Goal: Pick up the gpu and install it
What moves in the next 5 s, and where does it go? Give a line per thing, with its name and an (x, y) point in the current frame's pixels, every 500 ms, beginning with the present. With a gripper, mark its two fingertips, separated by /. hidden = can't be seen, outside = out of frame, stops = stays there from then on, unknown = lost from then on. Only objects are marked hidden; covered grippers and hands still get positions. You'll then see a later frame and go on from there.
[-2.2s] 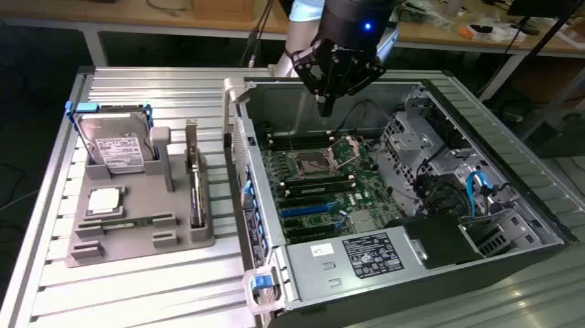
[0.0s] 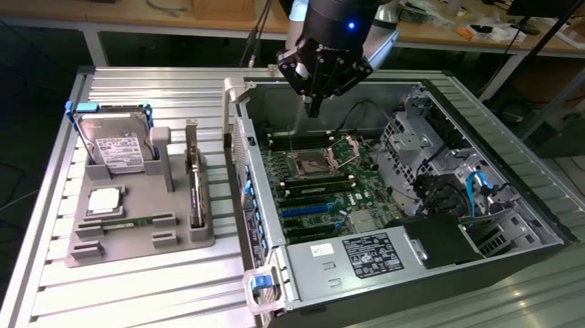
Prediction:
black two-finger gripper: (310, 116)/(314, 116) (300, 116)/(305, 116) (290, 117)/(295, 117) (280, 118)/(285, 118) (272, 118)/(277, 118) (264, 118)/(269, 118) (257, 119)/(261, 119) (249, 119)/(254, 119) (238, 119)/(243, 119) (225, 120)/(231, 120) (210, 121)/(216, 121)

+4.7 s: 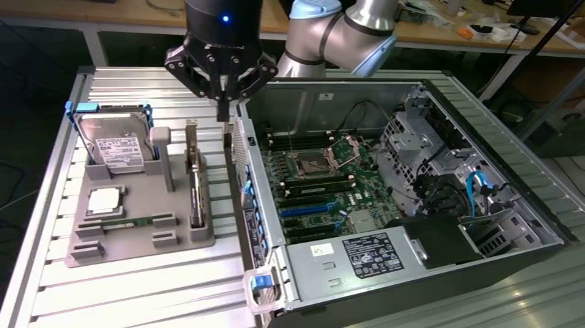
black two-finger gripper: (220, 120)/(226, 120) (204, 121)/(210, 121) (191, 122)/(197, 122) (182, 122)/(188, 122) (175, 122)/(182, 122) (175, 122)/(182, 122) (175, 122)/(183, 122) (169, 122)/(189, 122) (161, 121)/(197, 121) (154, 120)/(204, 120) (154, 120)/(204, 120)

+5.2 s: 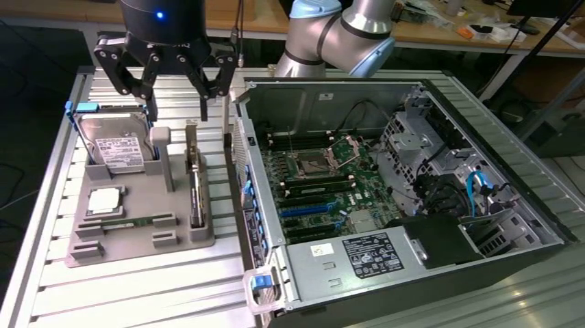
black two-finger gripper: (154, 120)/(204, 120) (154, 121)/(204, 120) (154, 122)/(204, 119) (154, 122)/(204, 118) (154, 124)/(204, 120) (154, 126)/(204, 121) (154, 127)/(204, 123) (155, 132)/(204, 128) (157, 138)/(204, 134) (158, 144)/(205, 140) (159, 150)/(205, 145)

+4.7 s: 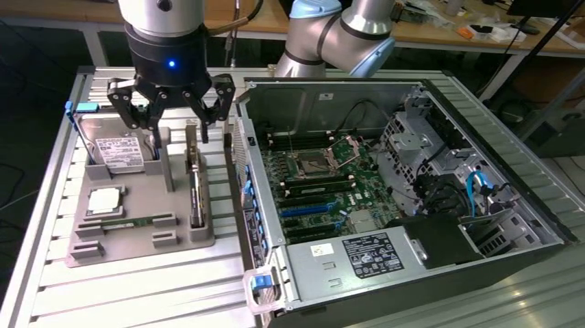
black two-finger gripper: (158, 147)/(205, 142) (159, 152)/(205, 147) (160, 157)/(206, 151) (161, 161)/(206, 155) (162, 165)/(206, 160) (163, 169)/(207, 164) (164, 173)/(207, 168) (165, 178)/(207, 172) (166, 181)/(207, 176) (166, 185)/(207, 179) (167, 188)/(207, 181)

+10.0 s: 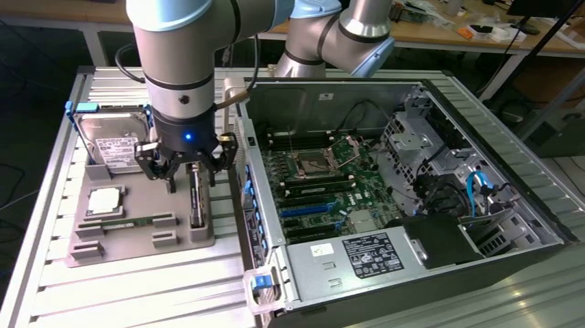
black two-finger gripper: (173, 192)/(212, 186) (173, 193)/(212, 187) (174, 194)/(211, 188) (178, 194)/(209, 189) (181, 194)/(207, 189) (185, 193)/(204, 190) stops

